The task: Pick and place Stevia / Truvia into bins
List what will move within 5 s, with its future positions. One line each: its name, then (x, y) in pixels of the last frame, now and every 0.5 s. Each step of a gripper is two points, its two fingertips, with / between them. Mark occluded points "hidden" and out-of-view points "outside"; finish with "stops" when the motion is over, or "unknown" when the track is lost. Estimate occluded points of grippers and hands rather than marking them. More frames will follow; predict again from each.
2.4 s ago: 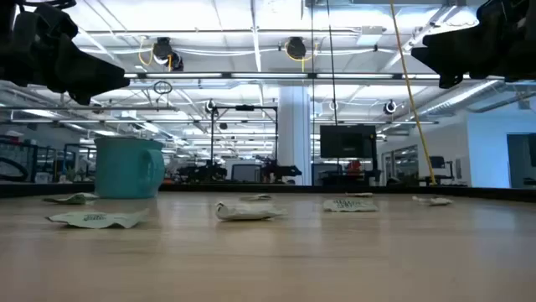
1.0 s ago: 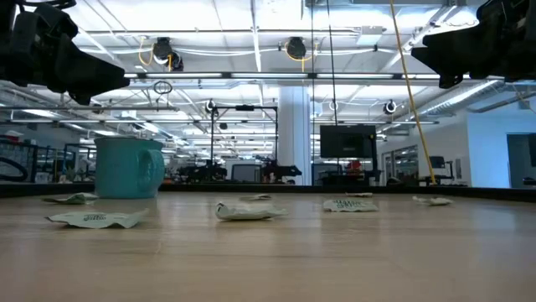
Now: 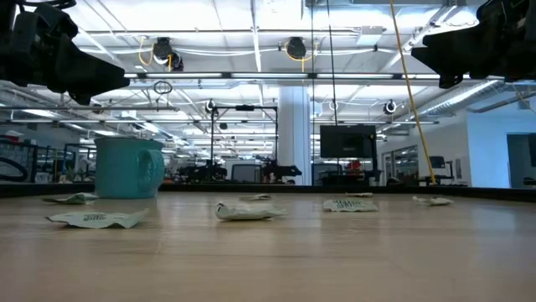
pale green sweetener packet: (71, 199) (71, 199) (71, 199) (71, 199) (71, 199) (71, 199) (71, 199) (73, 199) (82, 198) (115, 175) (261, 80)
robot's left gripper: (130, 81)/(124, 73) (130, 81)/(124, 73) (130, 77)/(125, 68) (132, 38)/(125, 24) (173, 32)/(174, 23) (188, 41)/(190, 33) (127, 136)/(122, 131) (79, 190)/(74, 194) (88, 199)/(85, 205) (120, 190)/(120, 191) (273, 75)/(273, 73)
robot's right gripper: (421, 55)/(411, 64) (421, 55)/(411, 64) (421, 55)/(411, 64) (423, 46)/(412, 56) (423, 46)/(412, 57) (420, 49)/(411, 55) (420, 49)/(411, 55) (420, 49)/(412, 54) (420, 46)/(412, 51) (421, 43)/(413, 49) (411, 50)/(408, 56)

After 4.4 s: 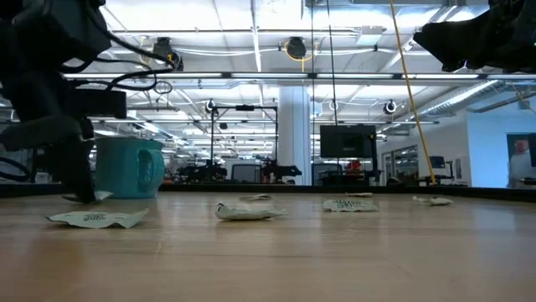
pale green sweetener packet: (88, 197) (223, 85) (416, 60) hidden hidden hidden hidden hidden hidden hidden hidden
pale green sweetener packet: (359, 195) (359, 195) (359, 195) (359, 195) (359, 195) (359, 195) (359, 195) (359, 195) (359, 195) (362, 194) (357, 130)
robot's left gripper: (97, 200)/(96, 200) (240, 84)/(240, 83) (430, 66)/(431, 63) outside outside (335, 9)/(336, 3) outside outside outside outside outside
robot's right gripper: (421, 43)/(413, 49) (411, 54)/(408, 60) (412, 45)/(409, 53) (413, 42)/(409, 52) (414, 41)/(410, 51) (398, 81)/(395, 87) (370, 149)/(375, 148) (350, 184)/(361, 182) (356, 213)/(369, 209) (374, 218)/(379, 217) (340, 163)/(340, 163)

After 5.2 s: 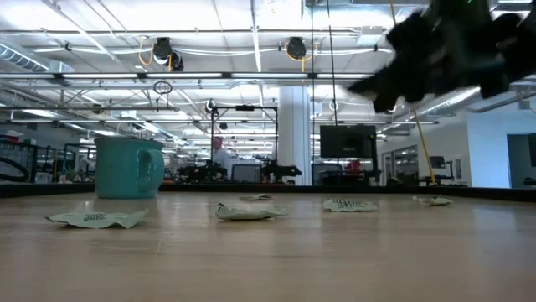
robot's left gripper: outside outside outside outside outside outside outside outside outside outside (91, 22)/(79, 8)
robot's right gripper: (348, 94)/(348, 94) outside/(532, 14) outside outside outside outside outside outside outside outside/(482, 6) (351, 54)/(349, 55)

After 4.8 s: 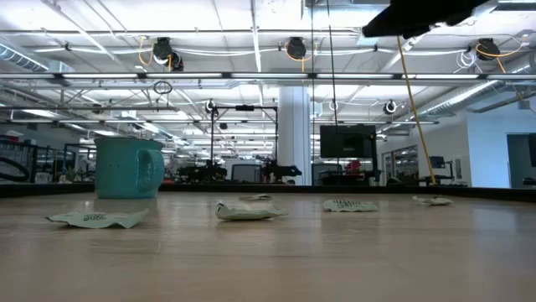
pale green sweetener packet: hidden hidden hidden hidden hidden hidden (169, 106) (411, 48) (531, 30) hidden hidden
robot's left gripper: outside outside outside outside outside outside (191, 105)/(190, 105) (416, 46)/(416, 45) outside (490, 33)/(495, 32) (280, 38)/(281, 39)
robot's right gripper: (372, 40)/(366, 44) (340, 67)/(340, 66) (334, 76)/(335, 74) (326, 74)/(328, 73) (325, 78)/(328, 76) (319, 71)/(318, 71) (323, 74)/(323, 77) (369, 114)/(366, 116) (381, 79)/(380, 83) (383, 95)/(381, 99) (413, 165)/(409, 165)

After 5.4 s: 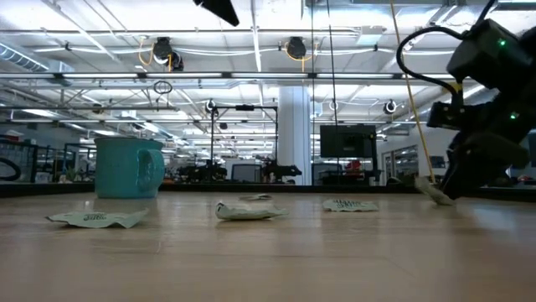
pale green sweetener packet: (433, 191) (433, 195) (433, 199) (433, 202) (433, 202) (433, 202) (433, 202) (433, 202) (429, 200) (425, 199) hidden
robot's left gripper: (236, 25)/(236, 25) (231, 64)/(231, 64) (231, 63)/(232, 63) stops
robot's right gripper: (434, 203)/(432, 200) (418, 188)/(416, 188) (429, 200)/(427, 203) (435, 210)/(433, 212) (408, 176)/(402, 179) (400, 191)/(395, 187) (415, 189)/(408, 186) (430, 214)/(421, 207) (428, 213)/(426, 212) (420, 199)/(420, 199) (424, 129)/(424, 129)

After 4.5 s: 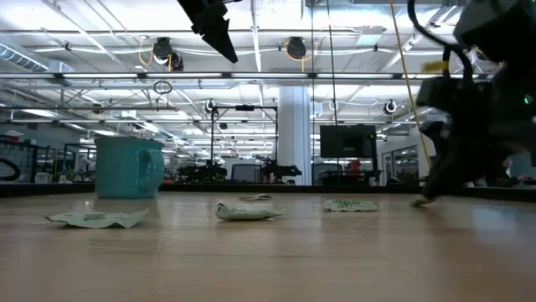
pale green sweetener packet: (350, 206) (350, 206) (350, 206) (350, 206) (350, 206) (350, 206) (350, 206) (350, 206) (350, 206) (350, 205) (359, 179)
robot's left gripper: (235, 61)/(235, 61) (235, 61)/(235, 61) (235, 61)/(235, 61) (235, 61)/(235, 61) (235, 61)/(236, 61) (232, 63)/(233, 63) (221, 80)/(221, 80) (216, 95)/(216, 96) stops
robot's right gripper: (420, 199)/(420, 199) (424, 129)/(424, 129) outside outside outside (436, 63)/(423, 73) (350, 163)/(344, 162) (343, 218)/(337, 211) (367, 249)/(360, 241) (368, 254)/(362, 246) (352, 224)/(350, 223)

